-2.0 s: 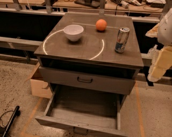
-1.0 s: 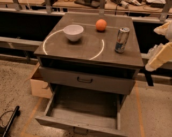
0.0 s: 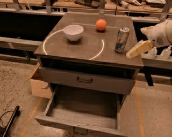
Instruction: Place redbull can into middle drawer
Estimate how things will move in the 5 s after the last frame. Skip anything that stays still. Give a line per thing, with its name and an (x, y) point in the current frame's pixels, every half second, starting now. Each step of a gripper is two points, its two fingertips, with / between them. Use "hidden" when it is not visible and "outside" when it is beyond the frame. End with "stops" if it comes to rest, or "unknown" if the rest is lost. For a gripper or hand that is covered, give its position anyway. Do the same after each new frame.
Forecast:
Red Bull can: (122, 40) (122, 40) (122, 40) (122, 40) (122, 40) (123, 39) (125, 40) (122, 50) (120, 61) (115, 72) (108, 86)
robot gripper: (127, 56)/(141, 30) (125, 55)/(139, 30) (121, 55)/(136, 31) (120, 49)/(129, 34) (118, 44)/(123, 36) (119, 42)/(124, 36) (120, 42)/(126, 37) (118, 53)/(123, 47) (116, 65)/(121, 57) (112, 77)/(117, 69) (104, 90)/(109, 82)

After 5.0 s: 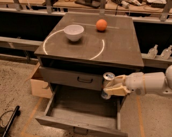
Red Bull can: (108, 86) (101, 90) (95, 95) (94, 98) (91, 101) (89, 104) (86, 106) (85, 107) (85, 107) (85, 107) (86, 108)
robot gripper: (104, 90)/(109, 82) (98, 95)/(103, 87) (92, 100)/(96, 91) (91, 103)/(95, 94) (88, 106)/(92, 98) (86, 109)/(89, 100) (83, 111)/(87, 102) (83, 111)/(86, 103) (82, 111)/(86, 104) (82, 112)/(86, 104) (83, 113)/(88, 102)

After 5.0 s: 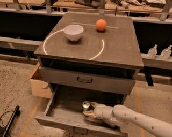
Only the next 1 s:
robot gripper: (83, 113)/(88, 102) (91, 113)/(94, 107) (102, 113)/(103, 111)

